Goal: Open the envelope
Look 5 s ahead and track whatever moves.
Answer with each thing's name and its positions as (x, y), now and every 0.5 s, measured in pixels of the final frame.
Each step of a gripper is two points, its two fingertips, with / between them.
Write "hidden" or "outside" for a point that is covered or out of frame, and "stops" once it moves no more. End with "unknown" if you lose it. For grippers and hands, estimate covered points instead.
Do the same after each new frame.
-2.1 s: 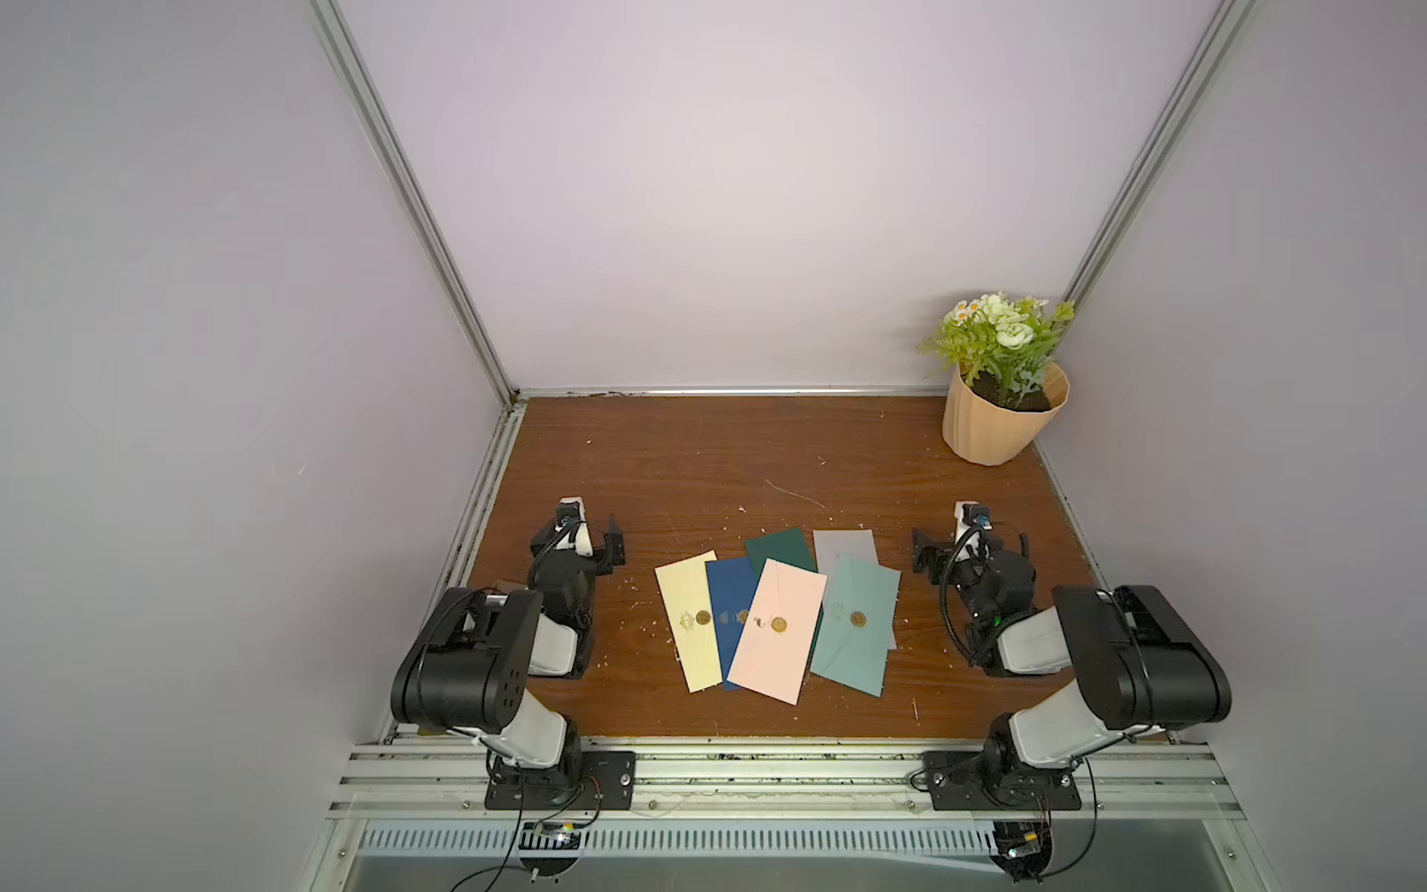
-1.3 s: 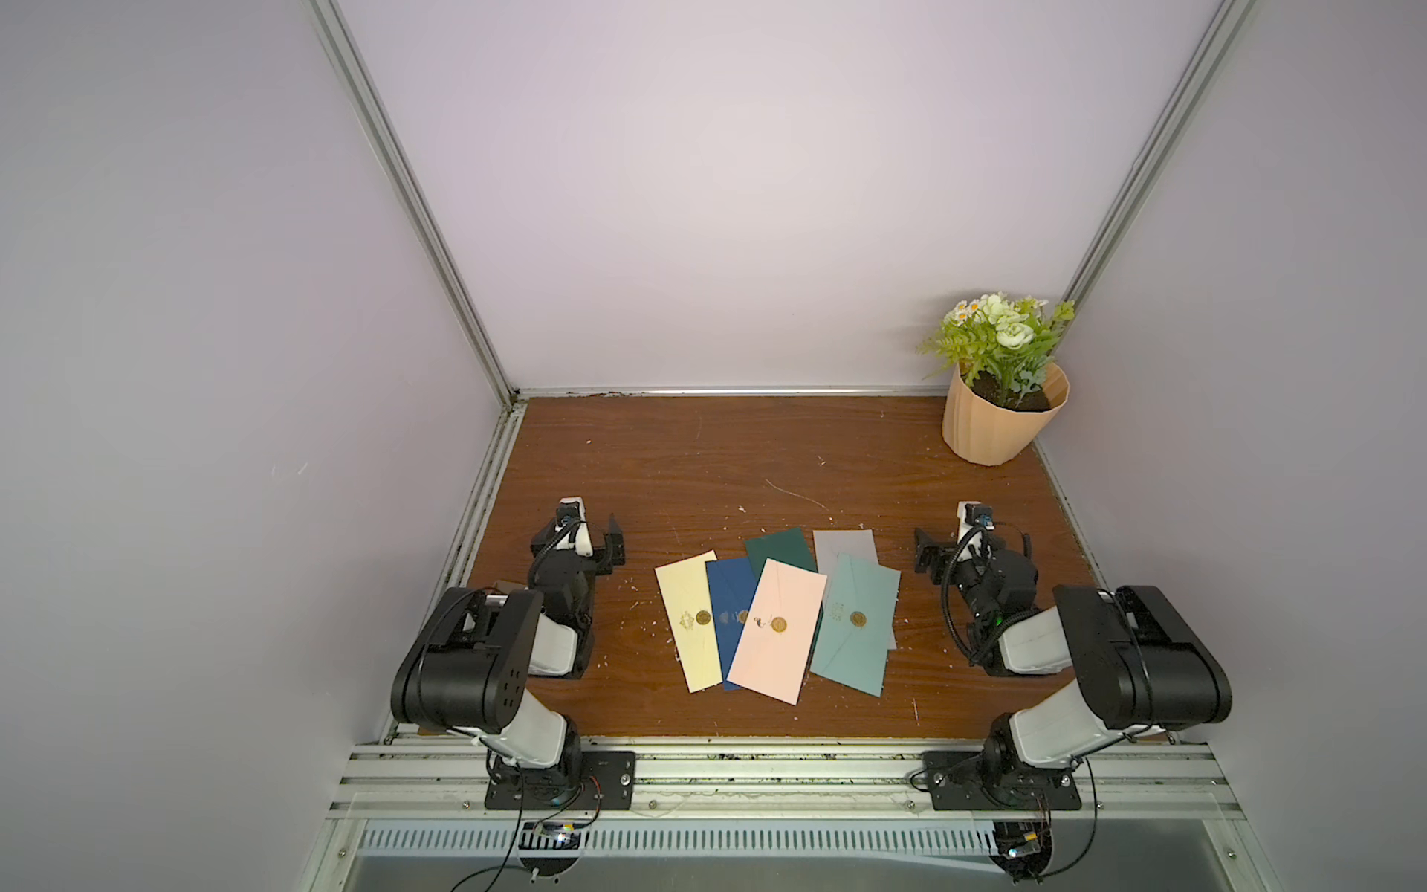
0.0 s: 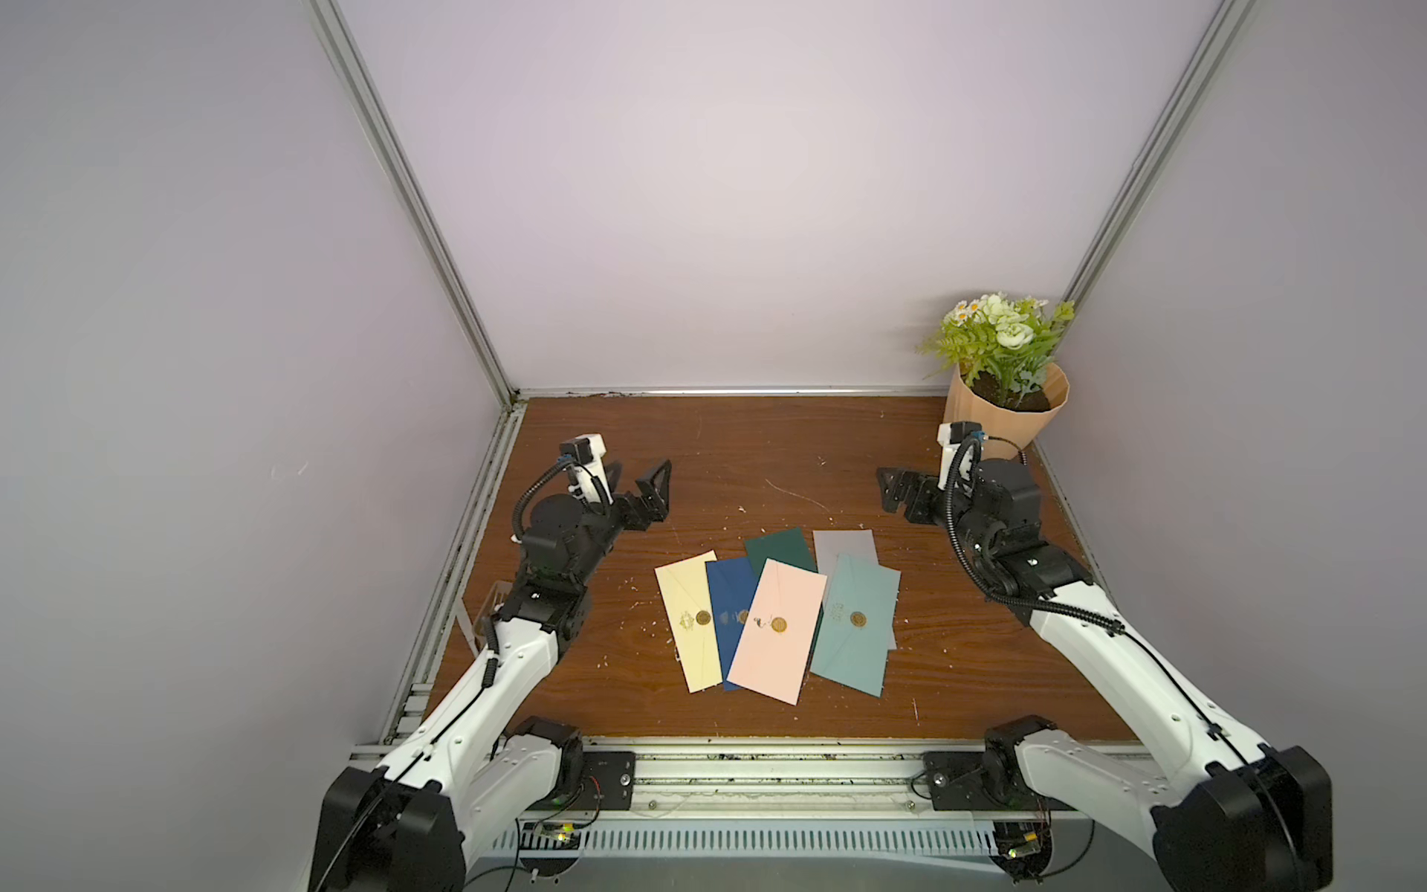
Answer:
pink envelope: (778, 631) (778, 631) (778, 631) (778, 631) (778, 631) (778, 631) (778, 631) (781, 628) (787, 623) (781, 622) (783, 596)
robot's left gripper: (626, 464)/(672, 464) (712, 537)/(749, 541) (719, 566)/(757, 569) (738, 590)/(774, 592) (750, 599)/(784, 602) (755, 600)/(784, 602) (761, 609)/(788, 611) (766, 619)/(792, 621) (770, 618)/(794, 619) (768, 615)/(794, 617) (747, 549)/(774, 558)
robot's right gripper: (874, 469)/(920, 472) (805, 532)/(846, 532) (789, 554)/(829, 554) (783, 569)/(823, 571) (781, 576)/(819, 579) (784, 572)/(822, 577) (789, 568)/(828, 574) (783, 564)/(818, 570) (782, 570)/(798, 575) (794, 577)/(794, 577) (796, 538)/(796, 538)

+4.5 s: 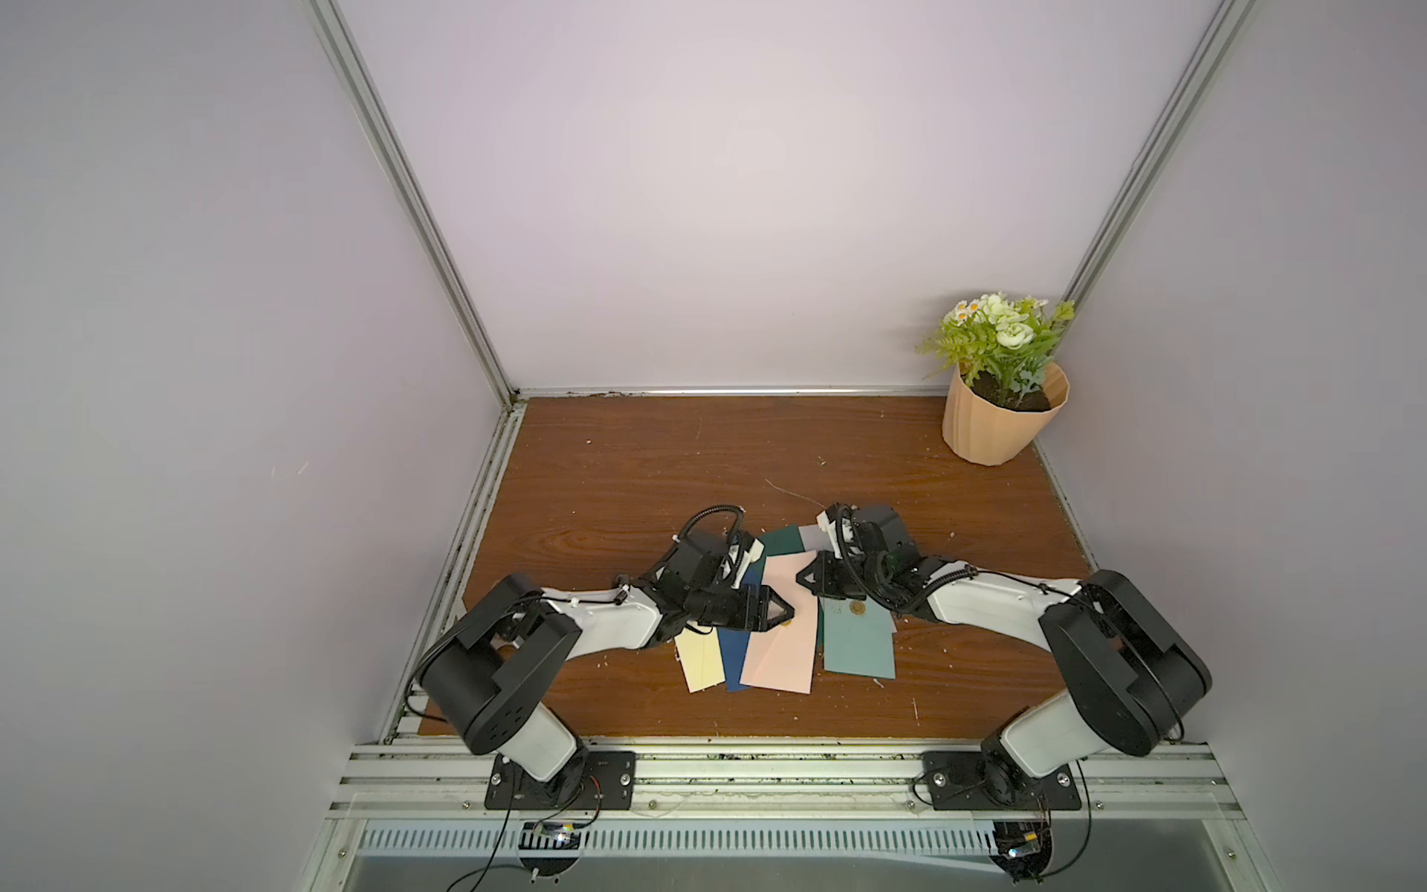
pink envelope: (780, 622) (783, 595) (781, 576) (774, 568) (767, 560) (767, 560) (765, 542) (759, 519) (746, 504) (739, 497) (737, 493)
robot's left gripper: (767, 613)/(794, 615) (741, 551)/(768, 559) (743, 546)/(760, 561) (755, 559)/(757, 562) (756, 553)/(756, 553) (752, 539)/(758, 548) (690, 508)/(726, 524) (672, 511)/(716, 526) (681, 515)/(725, 533) stops
robot's right gripper: (794, 577)/(794, 577) (797, 536)/(797, 536) (788, 524)/(788, 524) (781, 521)/(781, 521) (782, 532)/(783, 532) (778, 536)/(778, 536) (775, 514)/(775, 514) (765, 490)/(765, 490) (749, 475)/(749, 475) (740, 474)/(740, 474) (735, 465)/(735, 465)

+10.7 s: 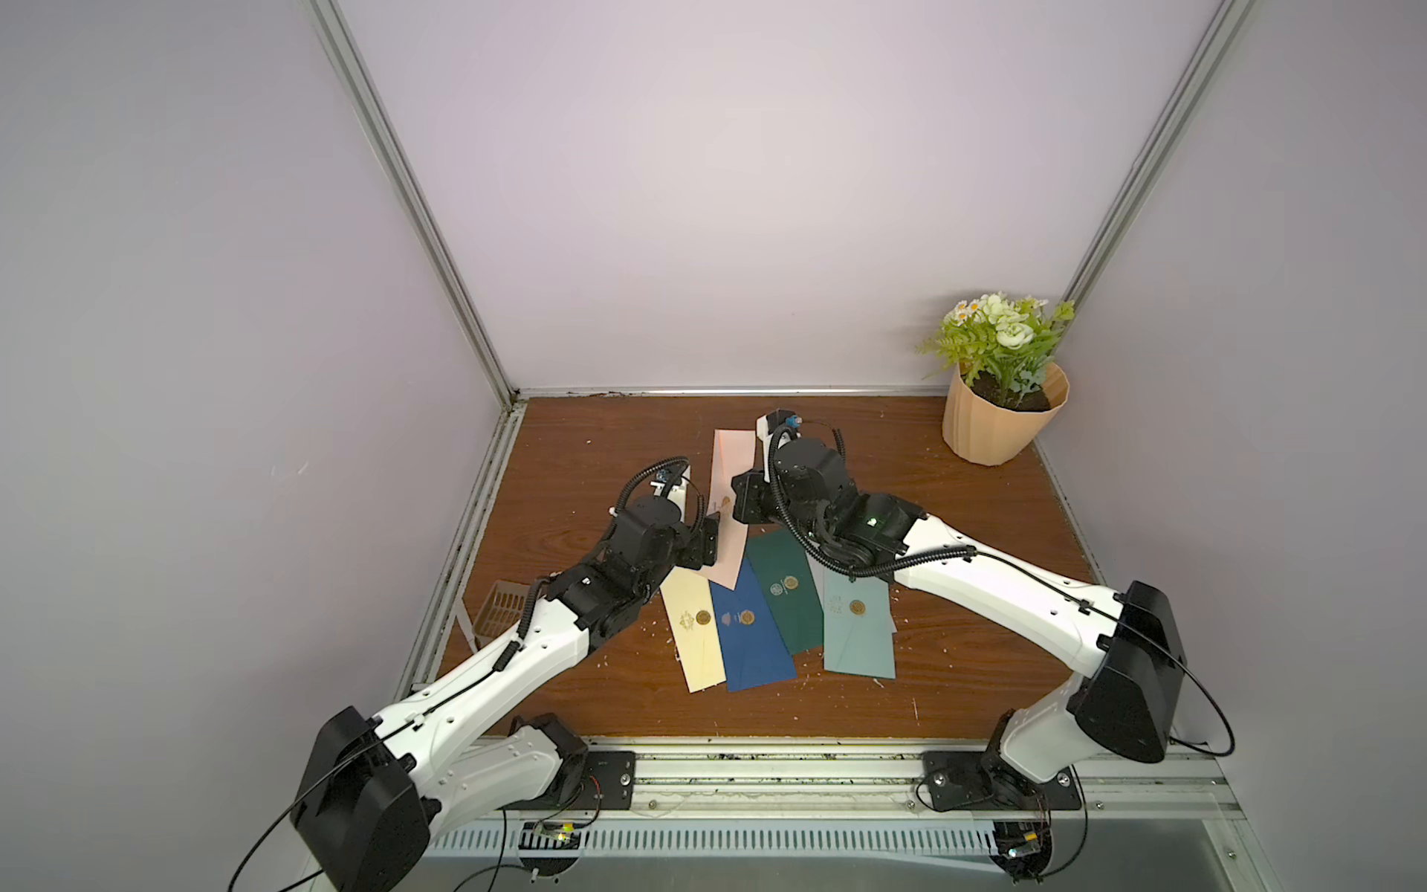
pink envelope: (727, 508) (725, 512) (723, 517) (722, 517) (721, 541) (722, 530) (724, 508) (722, 500) (719, 500) (721, 498) (699, 494)
robot's left gripper: (667, 506)/(716, 514) (666, 506)/(715, 515) (657, 506)/(707, 512) (636, 509)/(689, 512) (633, 509)/(686, 512) (625, 514)/(681, 516) (637, 511)/(688, 525) (662, 513)/(687, 523) (678, 512)/(690, 520) (687, 518)/(687, 519) (689, 518)/(690, 519)
robot's right gripper: (728, 481)/(728, 481) (728, 482)/(728, 482) (725, 489)/(725, 489) (728, 491)/(728, 491) (720, 520)/(720, 520) (725, 506)/(725, 506) (753, 471)/(753, 471) (748, 466)/(748, 466) (746, 473)/(746, 473) (742, 474)/(745, 476) (721, 482)/(735, 488)

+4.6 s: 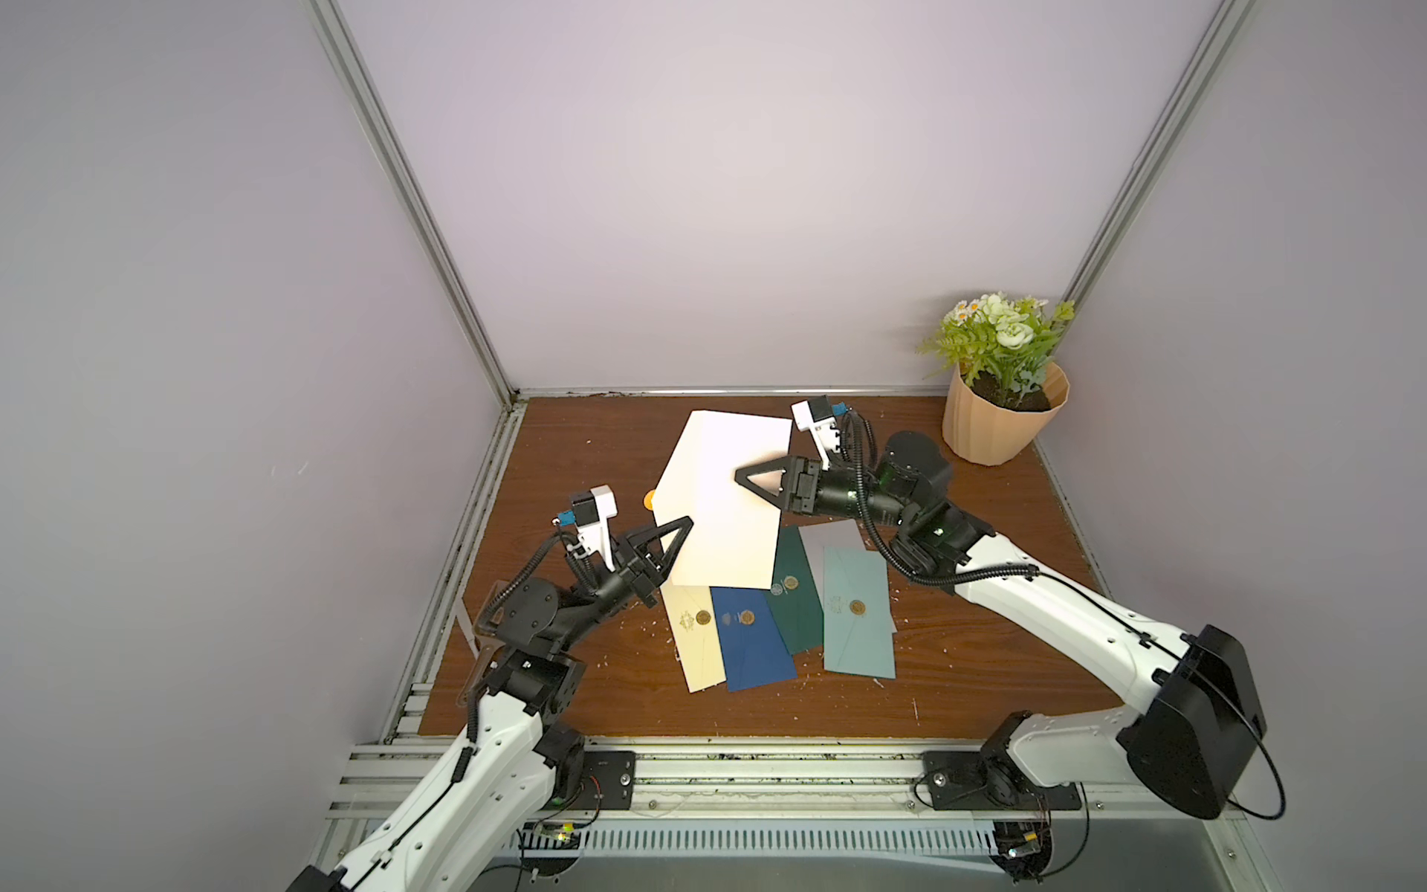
pink envelope: (722, 497) (693, 493) (629, 466) (669, 442) (653, 426) (647, 453) stops
robot's left gripper: (688, 519)/(689, 519) (688, 517)/(689, 517) (624, 472)/(625, 472) (656, 440)/(656, 440) (634, 425)/(635, 424) (621, 457)/(624, 456) (613, 473)/(629, 464) (583, 459)/(605, 447) (695, 532)/(716, 524) (756, 559)/(775, 555) (688, 575)/(713, 563)
robot's right gripper: (739, 476)/(745, 479) (715, 484)/(730, 489) (762, 480)/(788, 484) (771, 507)/(800, 510) (778, 509)/(807, 510) (775, 518)/(803, 519) (775, 519)/(804, 521) (779, 522)/(806, 524) (799, 558)/(822, 561) (822, 580)/(841, 584) (755, 588)/(771, 589)

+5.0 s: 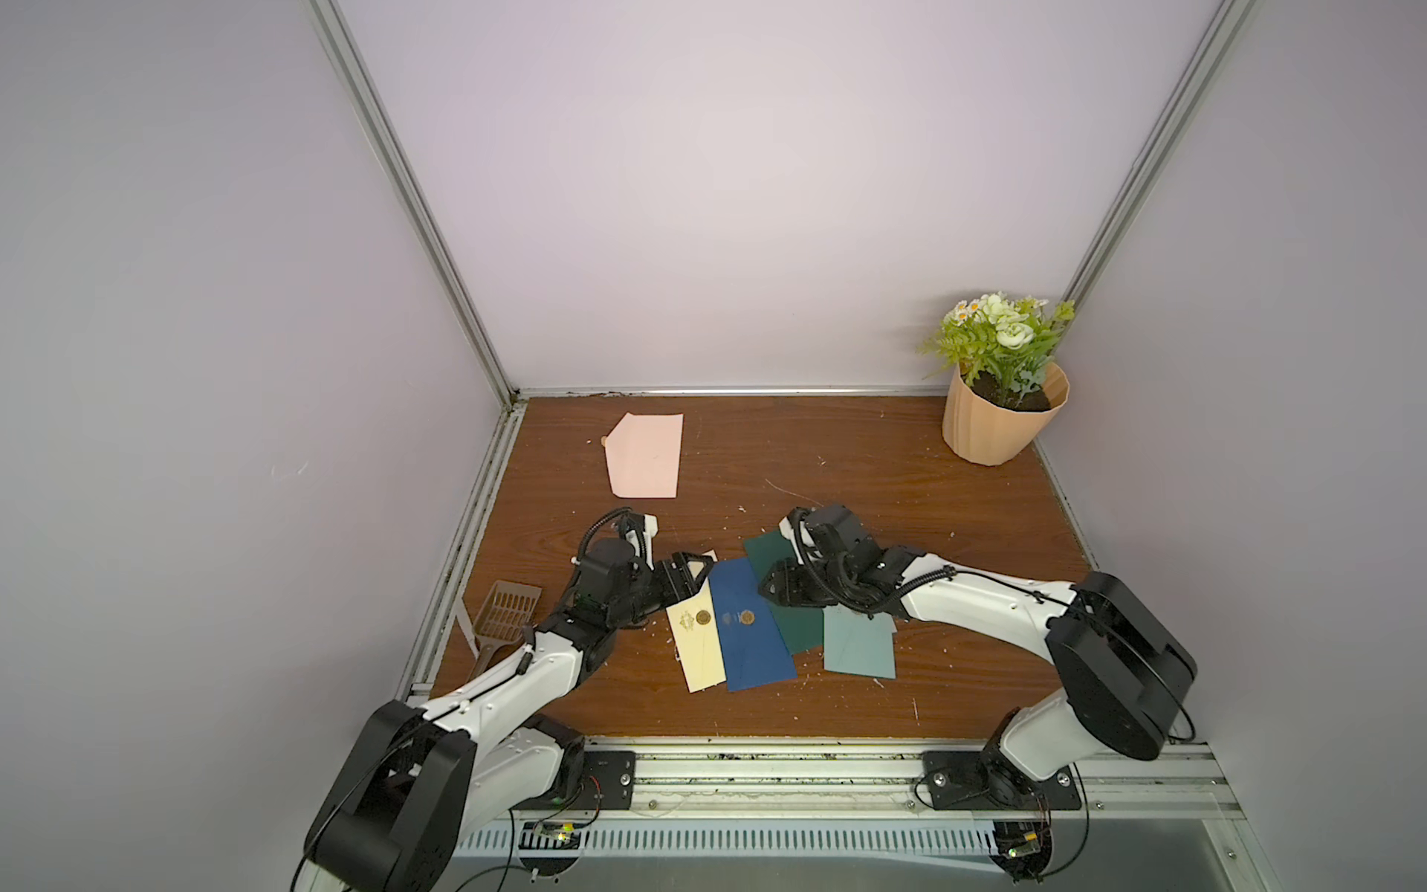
robot's left gripper: (687, 575)/(713, 564) (689, 601)/(714, 589) (701, 594)/(724, 581) (708, 579)/(731, 566) (707, 583)/(731, 571) (707, 566)/(732, 554) (707, 564)/(734, 552) (722, 567)/(739, 557) (737, 569)/(749, 563) (744, 579)/(753, 576) (752, 576)/(753, 576)
robot's right gripper: (754, 587)/(771, 589) (723, 587)/(739, 587) (746, 582)/(764, 582) (751, 601)/(769, 601) stops

